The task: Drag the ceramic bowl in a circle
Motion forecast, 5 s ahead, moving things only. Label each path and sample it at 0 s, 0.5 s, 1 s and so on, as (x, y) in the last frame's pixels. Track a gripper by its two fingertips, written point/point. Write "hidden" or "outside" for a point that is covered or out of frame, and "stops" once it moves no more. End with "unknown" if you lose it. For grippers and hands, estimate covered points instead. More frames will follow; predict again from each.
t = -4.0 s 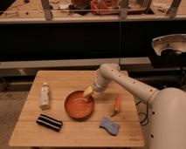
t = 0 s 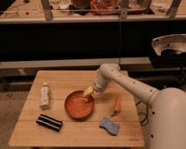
orange ceramic bowl: (79, 105) (79, 105) (75, 103) (74, 103) (80, 102) (82, 108) (78, 109) (78, 102) (81, 97) (85, 110) (81, 117)
robot's right gripper: (98, 99)/(84, 100) (94, 100)/(88, 100) (87, 100)/(86, 100) (87, 101)/(86, 101) (95, 99)/(94, 99) (97, 108)/(96, 108) (92, 109)/(91, 109) (90, 97)/(89, 97) (94, 94)/(93, 94) (99, 109)/(98, 109) (96, 114)/(95, 114)

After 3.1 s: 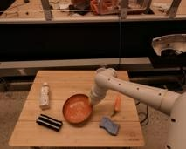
orange ceramic bowl: (77, 109) (79, 101) (82, 99) (84, 111) (80, 115) (73, 109) (70, 103) (78, 102) (86, 100) (84, 108) (76, 110)
robot's right gripper: (91, 106)/(90, 106) (90, 95)/(89, 95) (96, 96)/(95, 96) (99, 111)/(98, 111) (94, 112)/(93, 112) (86, 103)/(84, 103) (82, 98)/(81, 98) (92, 96)/(91, 96) (99, 99)/(98, 99) (99, 107)/(97, 107) (90, 108)/(89, 108)

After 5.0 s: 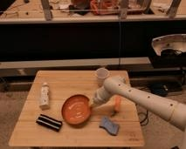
orange ceramic bowl: (76, 110) (69, 107) (68, 99) (74, 99) (80, 99) (82, 102) (76, 107) (67, 108) (67, 101) (77, 96) (85, 97)
robot's right gripper: (90, 108)/(89, 108) (82, 105)/(81, 105) (81, 97)/(80, 97) (86, 95)/(85, 95) (95, 97)/(94, 97) (98, 102)/(97, 102) (91, 107)/(90, 107) (81, 107)/(80, 107) (79, 98)/(78, 98) (90, 94)/(89, 94) (100, 96)/(99, 96)

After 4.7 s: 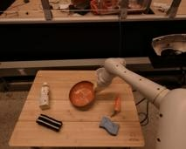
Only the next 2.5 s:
orange ceramic bowl: (83, 94) (87, 99) (81, 108) (71, 109) (67, 105) (70, 100)
robot's right gripper: (95, 93)/(94, 93) (101, 100)/(100, 100) (95, 109)/(94, 109) (84, 110)/(83, 110) (78, 102)/(77, 102) (89, 96)/(88, 96)

